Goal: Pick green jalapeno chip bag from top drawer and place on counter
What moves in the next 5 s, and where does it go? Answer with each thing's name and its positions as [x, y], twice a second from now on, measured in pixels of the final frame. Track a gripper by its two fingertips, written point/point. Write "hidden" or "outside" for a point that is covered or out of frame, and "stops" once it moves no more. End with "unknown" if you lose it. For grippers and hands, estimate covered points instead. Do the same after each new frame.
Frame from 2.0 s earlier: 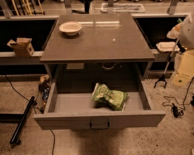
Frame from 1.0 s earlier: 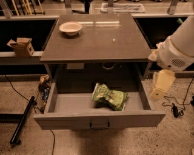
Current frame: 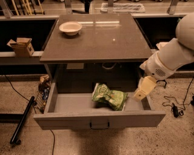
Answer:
green jalapeno chip bag: [110, 97] [110, 97] [110, 97] [110, 97] [110, 97] [110, 97] [109, 97] [113, 95] [124, 87] [132, 78] [131, 77]
robot gripper: [134, 99]/[135, 92] [123, 101]/[124, 93] [112, 101]/[114, 94] [107, 103]/[109, 96] [103, 105]/[105, 97] [102, 106]/[105, 98] [102, 105]/[105, 100] [108, 98]/[110, 95] [120, 87]/[122, 84] [128, 78]/[129, 75] [127, 77]/[129, 73]

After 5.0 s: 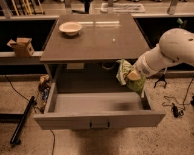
green jalapeno chip bag: [131, 77] [171, 56] [192, 40] [189, 40] [181, 41] [169, 39] [158, 36] [151, 37] [147, 36] [139, 35] [132, 33]
robot gripper: [127, 77]/[129, 73] [169, 59]/[170, 55] outside outside [178, 44]/[180, 39] [165, 40]/[167, 35] [154, 36]/[156, 32] [148, 37]/[150, 33] [144, 36]/[146, 32] [136, 35]/[138, 31] [129, 33]/[132, 29]

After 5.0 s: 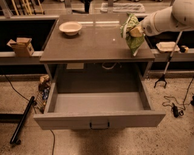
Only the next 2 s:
green jalapeno chip bag: [132, 33] [127, 35] [122, 37] [118, 39] [114, 41]
robot gripper: [129, 33]/[132, 29] [124, 33]/[126, 29] [122, 35]/[124, 31] [123, 38]/[124, 34] [124, 41]/[123, 37]

